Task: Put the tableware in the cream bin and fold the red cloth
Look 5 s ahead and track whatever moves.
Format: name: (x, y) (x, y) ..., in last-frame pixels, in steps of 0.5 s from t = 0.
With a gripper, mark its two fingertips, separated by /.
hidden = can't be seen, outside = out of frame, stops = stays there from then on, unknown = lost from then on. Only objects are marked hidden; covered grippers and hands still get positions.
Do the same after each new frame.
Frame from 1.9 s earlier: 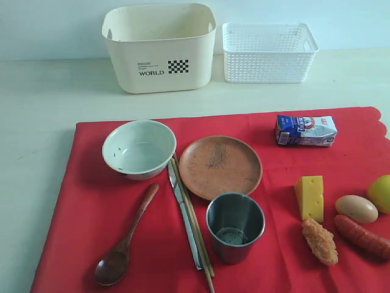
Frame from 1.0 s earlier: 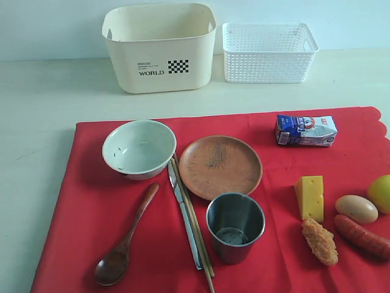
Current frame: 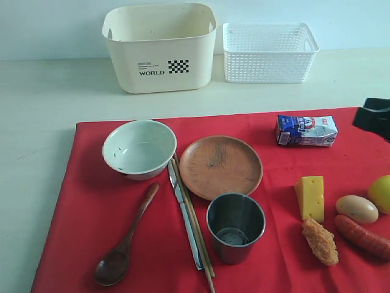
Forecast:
blue and white milk carton: (306, 131) (306, 131) (306, 131) (302, 123) (291, 103) (285, 59) (280, 21) (272, 21) (266, 38) (260, 55) (260, 55)
robot's right gripper: (371, 103)/(371, 103) (290, 107)/(328, 96) (276, 121)/(307, 102) (280, 136)/(308, 115) (271, 102)/(293, 90) (255, 69)/(277, 61) (260, 2)/outside (260, 9)/(282, 10) (257, 12)/(288, 17) outside outside

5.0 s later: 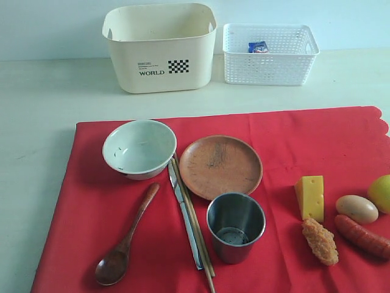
yellow cheese wedge: (310, 198) (310, 198) (310, 198) (310, 198) (310, 198) (310, 198) (306, 185) (292, 115) (271, 42) (259, 28) (239, 50)
robot's right gripper: outside (352, 68)/(352, 68) (379, 103)/(380, 103) (379, 164)/(389, 166) (304, 167)/(341, 164) (287, 184)/(321, 178) (291, 184)/(313, 180) (278, 97)/(301, 94) outside (251, 15)/(268, 15) (249, 22)/(279, 19)

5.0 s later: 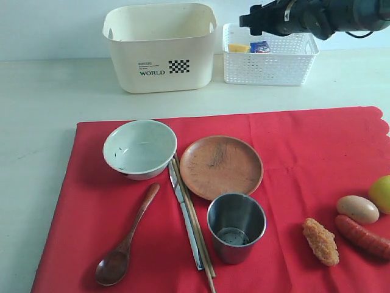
orange fried chicken piece: (320, 242) (320, 242) (320, 242) (320, 242) (320, 242) (321, 242) (320, 232) (316, 115) (306, 31) (288, 21) (279, 35)
robot's right gripper: (249, 22)/(279, 19) outside outside (342, 170)/(344, 169) (305, 243)/(333, 223) (306, 254)/(332, 234) (309, 254)/(332, 237) (304, 126)/(328, 107) (295, 14)/(322, 1) (278, 13)/(301, 10) (271, 29)/(292, 27)

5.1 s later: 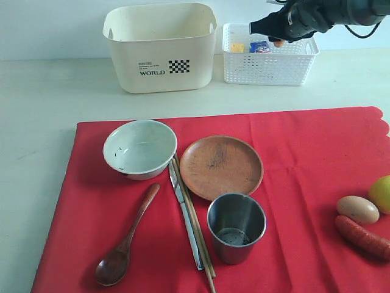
orange fried chicken piece: (277, 38) (289, 51) (287, 55) stops
red sausage: (364, 237) (364, 237) (364, 237) (364, 237) (364, 237) (364, 237) (365, 244) (367, 253) (350, 209) (321, 129) (300, 34)
brown egg: (356, 209) (356, 209) (356, 209) (356, 209) (356, 209) hidden hidden hidden hidden (356, 227) (356, 227)
yellow lemon: (384, 194) (384, 194) (384, 194) (384, 194) (384, 194) hidden hidden hidden hidden (389, 215) (389, 215)
robot's right gripper: (272, 32)/(293, 30) (275, 28)/(311, 25) (338, 6)/(345, 5) (372, 58)/(372, 58) (368, 166)/(369, 166) (345, 228)/(387, 215) (345, 237)/(386, 222) (346, 260)/(385, 243) (347, 280)/(370, 274) (300, 150)/(323, 146) (287, 32)/(308, 25)

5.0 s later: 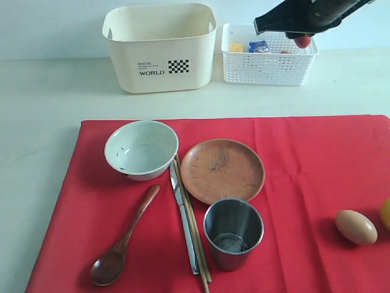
red sausage: (300, 34) (292, 34) (287, 29) (283, 52) (282, 64) stops
robot's right gripper: (287, 32)/(308, 25) (282, 30)/(298, 31) (279, 27)/(295, 29) (272, 12)/(307, 16) outside (292, 2)/(293, 2) (303, 9)/(304, 9) (328, 35)/(328, 35) (362, 130)/(362, 130) (355, 198)/(370, 196) (339, 225)/(380, 217)

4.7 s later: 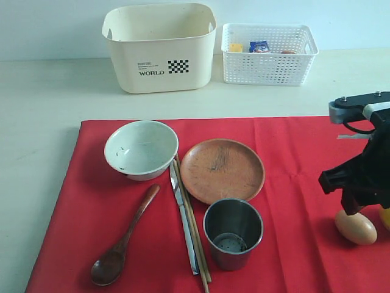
brown egg: (356, 227) (354, 227) (351, 227) (341, 216) (319, 136) (302, 59) (295, 26) (294, 34) (286, 52) (281, 49) (279, 48)
robot's right gripper: (346, 207)/(381, 201) (335, 226)/(376, 219) (331, 229)/(364, 223) (324, 224)/(355, 221) (300, 130)/(331, 128) (284, 19)/(313, 16) (280, 15)/(305, 14) (283, 32)/(304, 33) (278, 34)/(307, 36) outside outside

